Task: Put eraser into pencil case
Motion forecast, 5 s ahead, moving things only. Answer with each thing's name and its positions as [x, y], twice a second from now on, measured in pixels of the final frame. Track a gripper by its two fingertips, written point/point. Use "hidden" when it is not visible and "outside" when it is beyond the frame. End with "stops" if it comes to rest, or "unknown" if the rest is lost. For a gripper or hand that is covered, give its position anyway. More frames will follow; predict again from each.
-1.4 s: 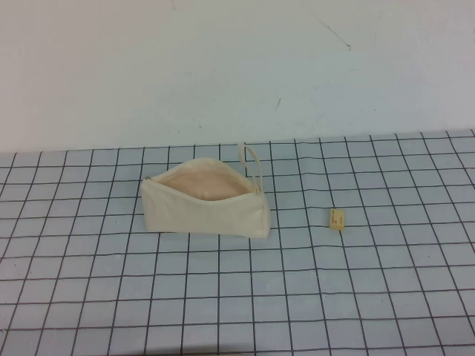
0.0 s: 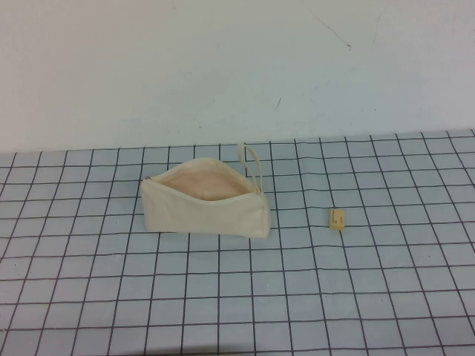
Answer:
robot's right gripper: outside outside outside outside outside [351, 192]/[372, 188] [332, 211]/[352, 207] [335, 220]/[349, 217] [310, 158]/[316, 156] [192, 147]/[197, 142] [209, 173]/[227, 151]

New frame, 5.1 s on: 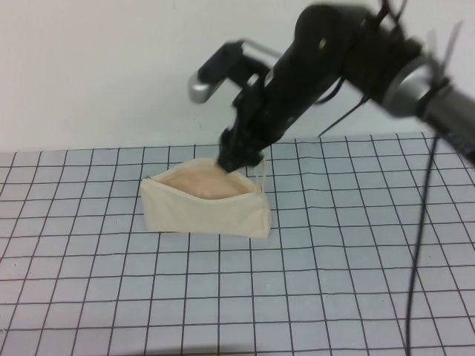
robot's right gripper: [227, 163]/[242, 142] outside outside outside outside outside outside outside stops

